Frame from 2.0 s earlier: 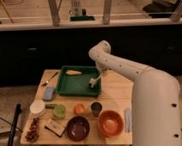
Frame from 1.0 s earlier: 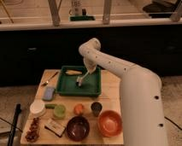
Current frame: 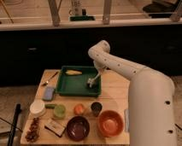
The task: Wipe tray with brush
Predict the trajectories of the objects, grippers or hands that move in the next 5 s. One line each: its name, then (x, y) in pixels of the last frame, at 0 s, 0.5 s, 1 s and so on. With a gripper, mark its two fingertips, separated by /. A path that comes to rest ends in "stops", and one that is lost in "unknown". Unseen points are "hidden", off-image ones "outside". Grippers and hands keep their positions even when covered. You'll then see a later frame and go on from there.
white dish brush: (96, 78) (91, 73) (88, 77) (87, 80) (95, 77) (92, 75) (85, 80) (93, 80) (96, 75) (89, 74) (85, 79)
robot's right gripper: (102, 75)/(101, 75) (98, 70)/(98, 70) (88, 74)/(88, 73) (93, 77)/(92, 77) (103, 75)/(103, 74) (98, 72)/(97, 71) (91, 76)/(90, 76) (97, 78)/(96, 78) (103, 72)/(102, 72) (95, 71)/(94, 70) (90, 76)/(89, 76)

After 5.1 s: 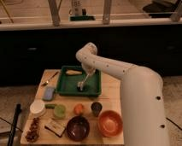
white dish brush: (85, 81) (94, 80) (93, 75) (87, 75) stops
robot's right gripper: (91, 77)/(90, 76) (100, 77)/(99, 76) (100, 72)/(99, 72) (92, 73)/(92, 72) stops

